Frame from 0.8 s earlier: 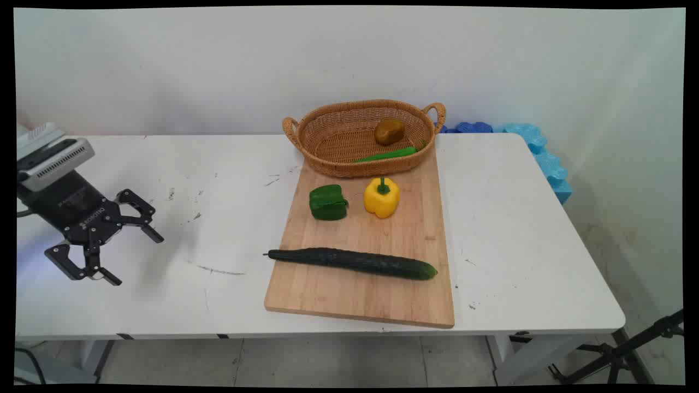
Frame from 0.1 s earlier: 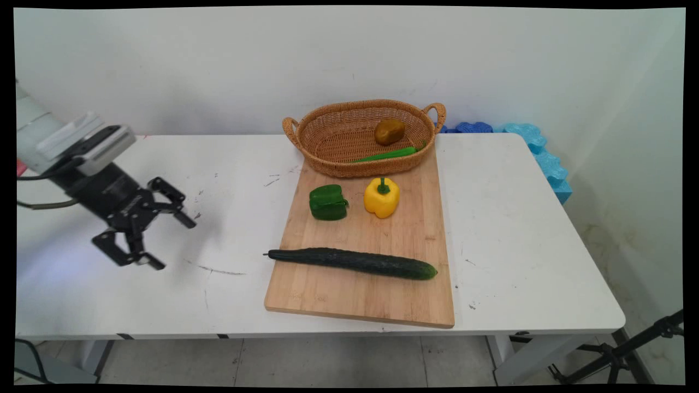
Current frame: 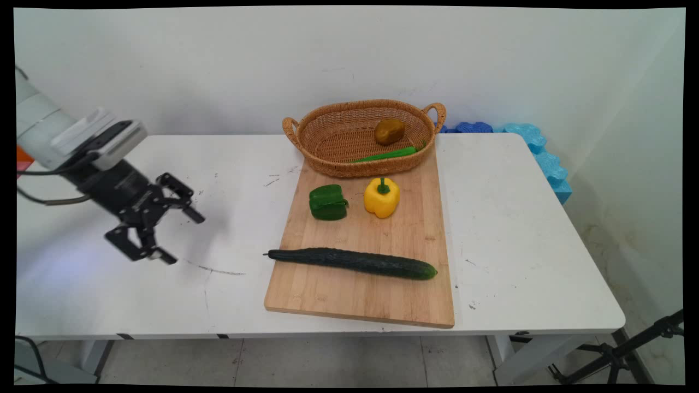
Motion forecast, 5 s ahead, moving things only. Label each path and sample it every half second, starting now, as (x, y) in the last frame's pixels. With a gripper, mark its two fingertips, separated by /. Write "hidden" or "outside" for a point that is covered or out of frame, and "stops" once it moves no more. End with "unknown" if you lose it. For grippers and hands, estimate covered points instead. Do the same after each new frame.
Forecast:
black robot gripper: (174, 262)/(202, 221) (236, 226)/(248, 189) (285, 199)/(285, 165) (323, 171)/(316, 141) (358, 147)/(344, 120) (374, 142)/(357, 116) (389, 137)/(371, 112) (395, 137)/(377, 113) (398, 138)/(381, 116) (399, 135)/(388, 119) (398, 126)/(387, 110)

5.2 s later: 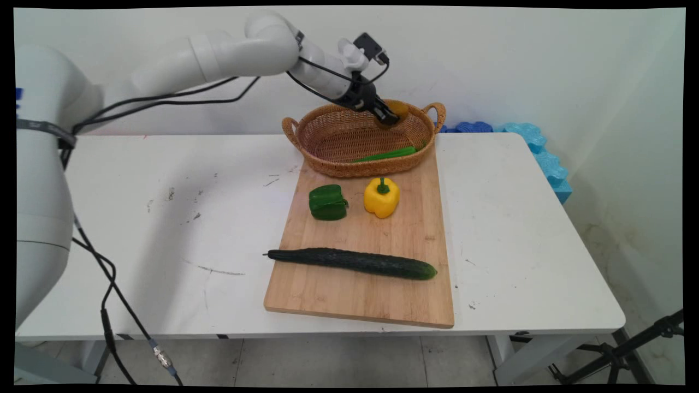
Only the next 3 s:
brown kiwi: (392, 114) (382, 109) (367, 123) (346, 159) (337, 195) (343, 218) (349, 228)
black robot gripper: (396, 121)/(386, 106) (386, 116)/(375, 100) (369, 131)/(360, 112) (349, 168)/(341, 146) (340, 203)/(334, 181) (345, 225)/(339, 204) (352, 236)/(345, 216)

